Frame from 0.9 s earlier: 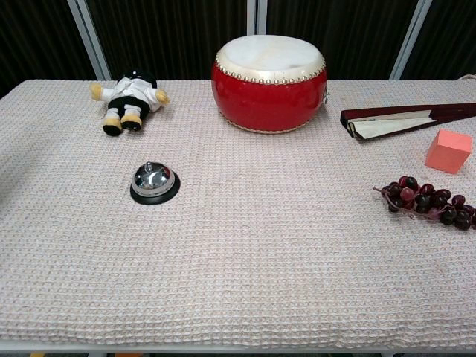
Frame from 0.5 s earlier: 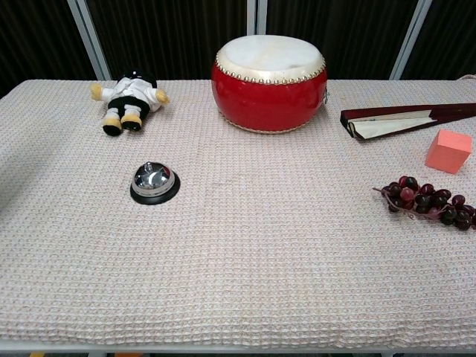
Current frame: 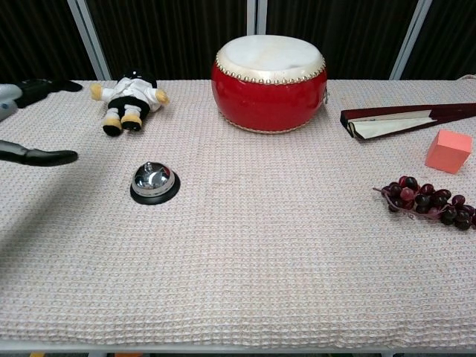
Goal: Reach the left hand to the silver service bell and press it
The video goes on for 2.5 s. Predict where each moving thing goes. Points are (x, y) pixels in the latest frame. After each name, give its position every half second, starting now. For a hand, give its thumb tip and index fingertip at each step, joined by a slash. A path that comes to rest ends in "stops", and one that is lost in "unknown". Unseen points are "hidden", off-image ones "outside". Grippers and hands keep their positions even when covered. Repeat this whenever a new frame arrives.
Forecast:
left robot hand: (76, 155)/(81, 88) (140, 185)/(144, 120) (177, 207)/(180, 145) (176, 221)/(181, 159) stops

